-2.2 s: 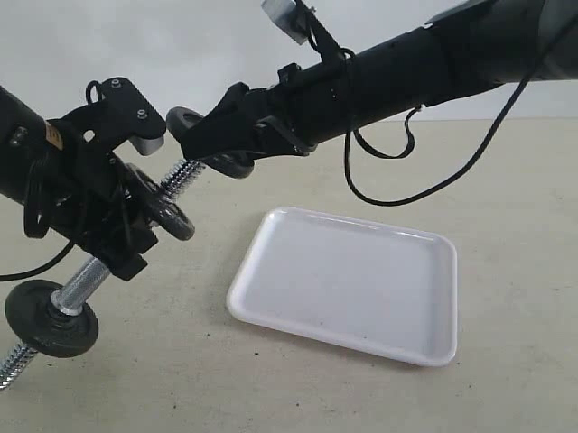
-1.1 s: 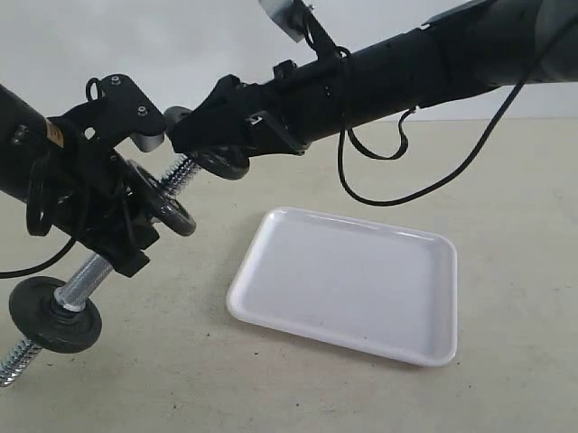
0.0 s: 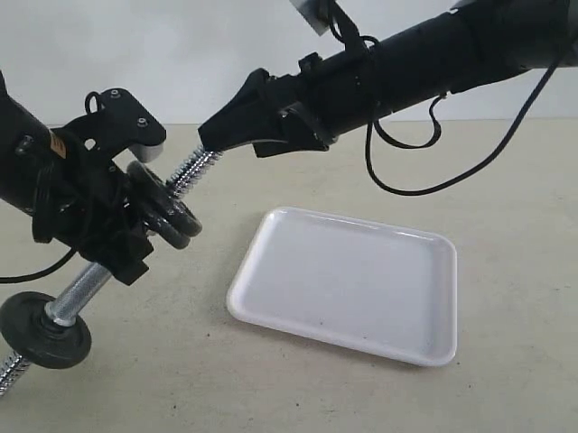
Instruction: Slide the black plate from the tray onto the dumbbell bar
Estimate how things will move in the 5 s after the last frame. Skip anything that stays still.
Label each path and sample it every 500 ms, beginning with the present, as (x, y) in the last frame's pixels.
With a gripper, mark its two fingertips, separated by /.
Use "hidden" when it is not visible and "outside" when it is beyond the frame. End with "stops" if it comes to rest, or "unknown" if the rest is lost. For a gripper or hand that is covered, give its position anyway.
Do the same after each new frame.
black weight plate: (165, 198) (160, 194) (157, 205) (155, 217) (162, 220) (167, 219) (180, 205) (205, 187) (218, 187) stops
chrome dumbbell bar with plates: (99, 269) (100, 274) (108, 284) (116, 294) (127, 293) (135, 289) (152, 272) (183, 250) (198, 251) stops
robot's left gripper: (134, 232)/(147, 249) (129, 233)/(146, 247) (147, 250)/(166, 257) (135, 252)/(156, 253) (143, 254)/(164, 252) (153, 247)/(173, 244) (154, 215)/(184, 211) (157, 123)/(189, 115) (169, 122)/(179, 120) (146, 59)/(150, 59) (36, 39)/(41, 39)
robot's right gripper: (204, 145)/(251, 153) (265, 198)/(266, 198) (335, 242)/(336, 242) (339, 244)/(341, 244) (338, 244)/(340, 243) (338, 244)/(340, 244) (338, 244)/(340, 244) (338, 244)/(339, 244) (337, 236)/(339, 235) (361, 191)/(362, 190) (410, 68)/(413, 67)

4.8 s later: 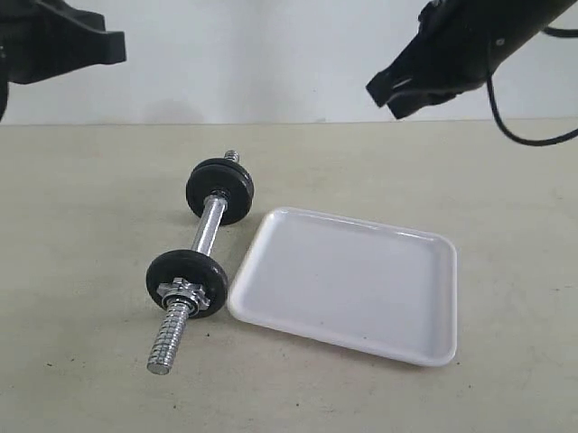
robot's left gripper: (90, 26)/(94, 27) outside outside outside outside outside outside outside outside stops
robot's right gripper: (396, 105)/(398, 104) (480, 61)/(482, 60) outside outside outside outside stops

